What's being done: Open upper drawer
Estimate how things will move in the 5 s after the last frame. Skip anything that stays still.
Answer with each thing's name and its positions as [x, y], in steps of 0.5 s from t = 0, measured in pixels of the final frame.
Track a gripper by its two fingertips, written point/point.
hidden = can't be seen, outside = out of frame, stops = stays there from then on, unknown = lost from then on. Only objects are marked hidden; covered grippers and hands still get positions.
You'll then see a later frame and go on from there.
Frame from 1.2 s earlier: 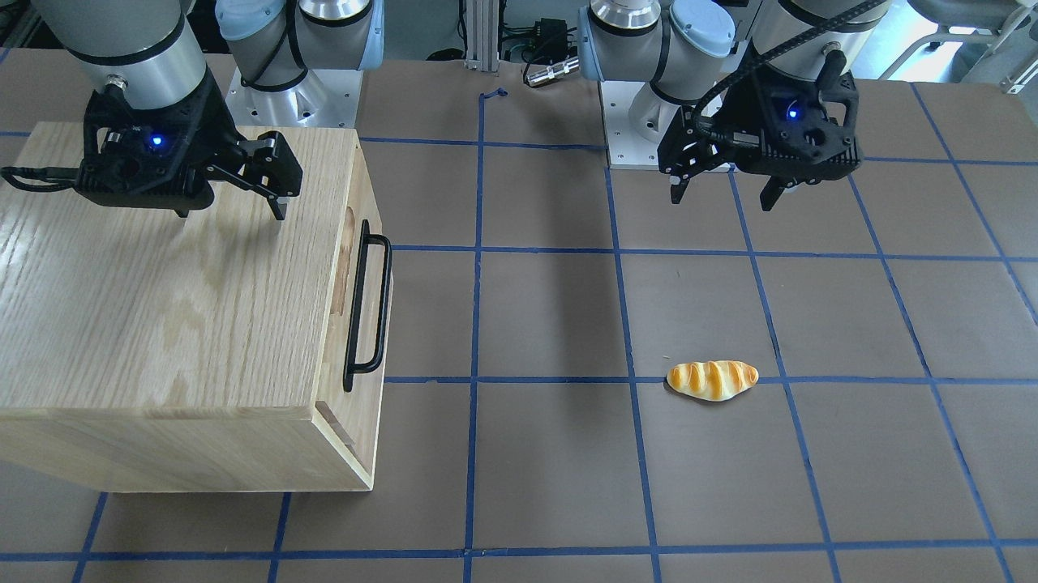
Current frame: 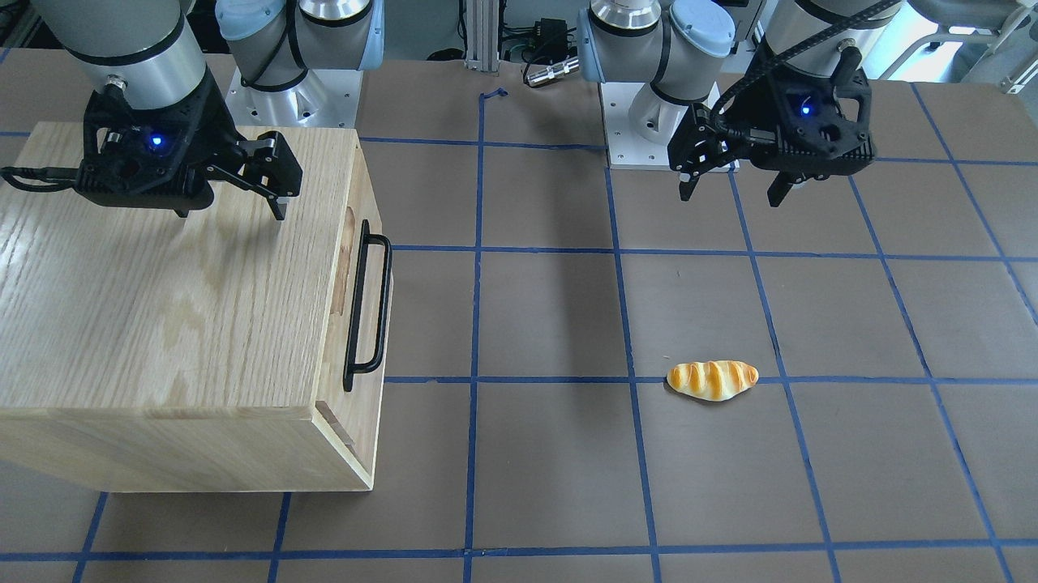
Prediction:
wooden upper drawer with black handle: [245, 296] [245, 296] [245, 296] [245, 296] [245, 296] [245, 296] [250, 296] [259, 296] [269, 296] [290, 296] [315, 296]
robot's left gripper: [766, 201]/[685, 197] [764, 208]/[685, 207] [687, 272]/[612, 275] [554, 303]/[482, 305] [475, 299]/[405, 299] [447, 309]/[377, 307] [439, 316]/[369, 313] [446, 321]/[376, 317] [465, 327]/[394, 320] [496, 325]/[425, 316] [518, 329]/[448, 320]

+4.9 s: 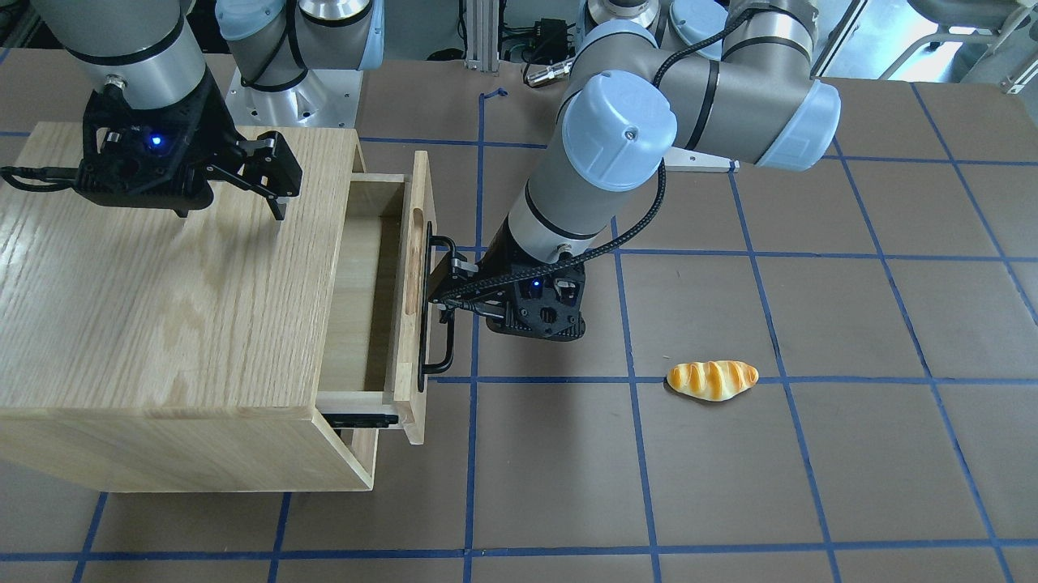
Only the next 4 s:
wooden upper drawer with black handle: [311, 296] [340, 296] [374, 296] [410, 296] [427, 296] [437, 296] [447, 296] stops
robot's left gripper: [516, 328]/[445, 319] [540, 332]/[471, 323] [574, 330]/[505, 321] [610, 324]/[542, 317] [646, 320]/[579, 316] [686, 249]/[612, 245] [750, 209]/[670, 210] [784, 212]/[703, 215] [784, 216]/[703, 219]

